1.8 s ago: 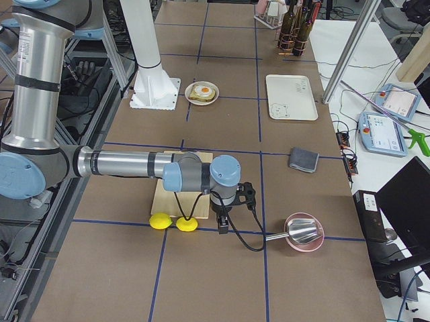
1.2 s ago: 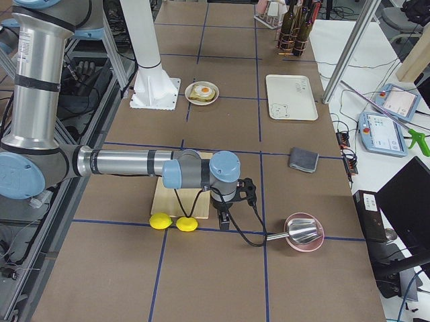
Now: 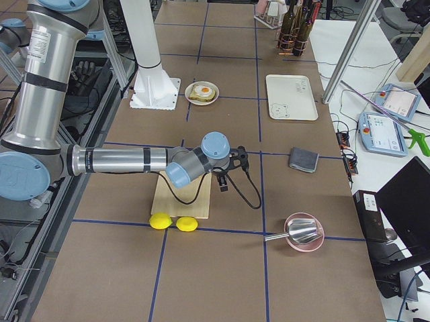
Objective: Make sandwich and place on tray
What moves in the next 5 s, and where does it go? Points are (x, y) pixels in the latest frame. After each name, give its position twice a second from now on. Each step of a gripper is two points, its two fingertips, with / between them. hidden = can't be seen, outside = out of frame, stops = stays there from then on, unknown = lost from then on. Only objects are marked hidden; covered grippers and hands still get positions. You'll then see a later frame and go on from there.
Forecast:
plain bread slice: hidden (190, 169) (190, 169) (190, 169) (190, 169) (190, 169) (190, 166) (190, 160) (190, 153) (198, 125) (204, 100)
robot's right gripper: (220, 167)/(224, 187) (203, 161)/(206, 180) (198, 162)/(199, 178) (195, 167)/(197, 178) (194, 172)/(195, 180) (193, 172)/(194, 180) (193, 175)/(193, 176) (192, 172)/(192, 174) (194, 156)/(194, 157) (209, 121)/(209, 122) (211, 98)/(211, 99)

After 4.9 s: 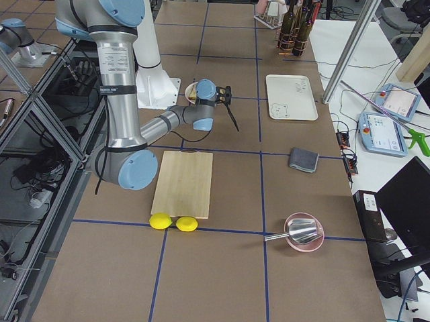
plain bread slice: (204, 101) (203, 96) (201, 92) stops
robot's left gripper: outside outside outside outside outside outside outside (254, 6)/(247, 9) (240, 31)/(235, 33) (220, 53)/(217, 55) (212, 72)/(210, 74)
robot's right gripper: (212, 100)/(212, 101) (205, 93)/(205, 94) (202, 95)/(202, 96) (206, 91)/(205, 101) (218, 92)/(215, 106) (233, 108)/(233, 123) (238, 145)/(243, 162) (225, 186)/(231, 207) (216, 199)/(219, 222) stops

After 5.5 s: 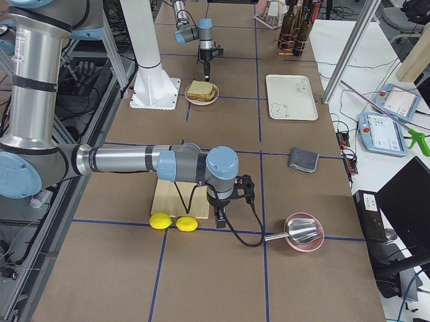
plain bread slice: (200, 89) (201, 89) (203, 88) (209, 84) (219, 81) (245, 81) (272, 82) (287, 84) (288, 88) (288, 92) (288, 93)
round white plate: (202, 93) (202, 93) (203, 92) (210, 89) (220, 86) (246, 86) (272, 85) (287, 87) (287, 91) (287, 95) (288, 96)
bread slice with fried egg: (202, 93) (203, 93) (203, 92) (210, 88) (220, 85) (246, 85) (272, 85) (288, 87) (288, 91) (288, 95) (288, 96)
robot's left gripper: (209, 80)/(208, 82) (206, 83)/(205, 84) (205, 84)/(205, 84) (206, 83)/(206, 83) (226, 74)/(226, 74) (254, 73)/(254, 73) (279, 73)/(279, 73) (287, 77)/(287, 77) (285, 81)/(286, 83) (285, 70)/(286, 76) (273, 45)/(271, 51)

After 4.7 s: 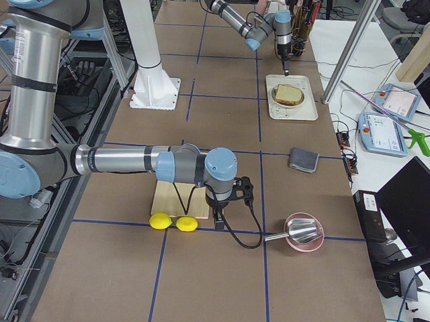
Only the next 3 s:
robot's left gripper: (281, 64)/(282, 69) (267, 36)/(264, 41) (255, 8)/(250, 14) outside outside stops

